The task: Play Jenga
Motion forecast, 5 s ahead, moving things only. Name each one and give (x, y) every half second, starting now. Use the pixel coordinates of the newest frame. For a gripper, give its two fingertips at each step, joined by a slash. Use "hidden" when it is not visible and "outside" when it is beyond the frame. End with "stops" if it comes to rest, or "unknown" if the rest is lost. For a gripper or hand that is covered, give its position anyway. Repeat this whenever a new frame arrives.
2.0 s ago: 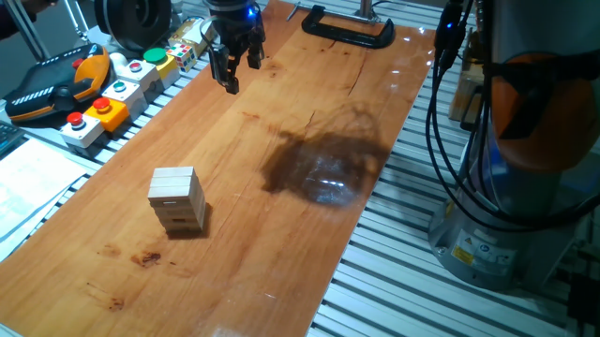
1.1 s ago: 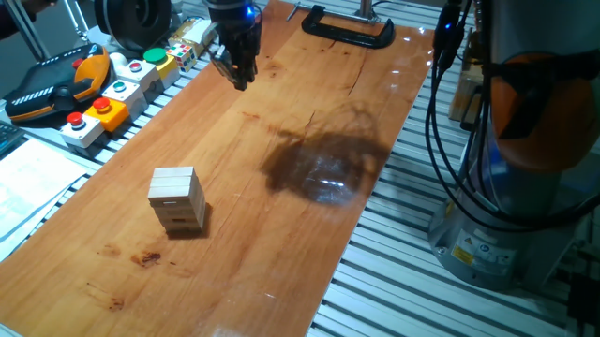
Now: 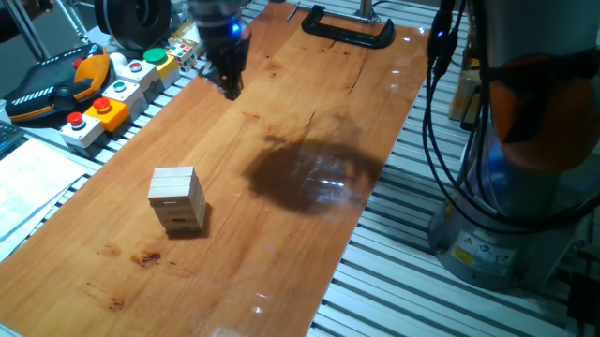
gripper: (233, 97)/(233, 97) (220, 106)/(220, 106) (218, 108)/(218, 108) (215, 117)/(215, 117) (215, 119)/(215, 119) (215, 119)/(215, 119) (215, 119)/(215, 119) (215, 118)/(215, 118) (211, 125)/(211, 125) (207, 129)/(207, 129) (206, 130)/(206, 130)

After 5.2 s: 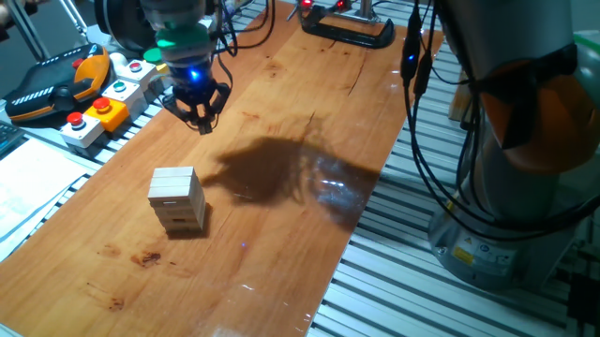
gripper: (205, 130)/(205, 130) (203, 136)/(203, 136) (201, 141)/(201, 141) (199, 148)/(199, 148) (197, 157)/(197, 157) (195, 159)/(195, 159) (193, 163)/(193, 163) (192, 165)/(192, 165) (192, 165)/(192, 165) (192, 165)/(192, 165) (186, 166)/(196, 166)

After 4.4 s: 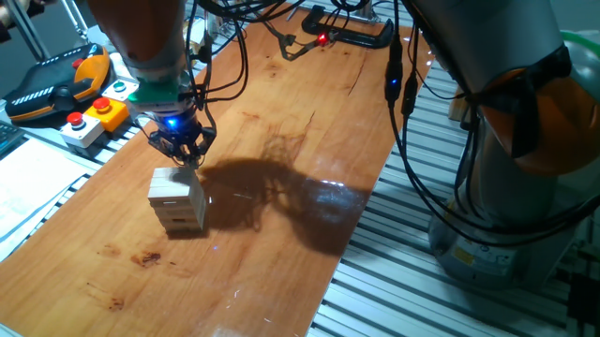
gripper: (192, 165)/(192, 165) (188, 166)/(194, 166) (177, 168)/(200, 168) (173, 174)/(197, 174) (172, 176)/(195, 176) (172, 178)/(195, 178) (174, 179)/(197, 179) (176, 180)/(199, 179) stops

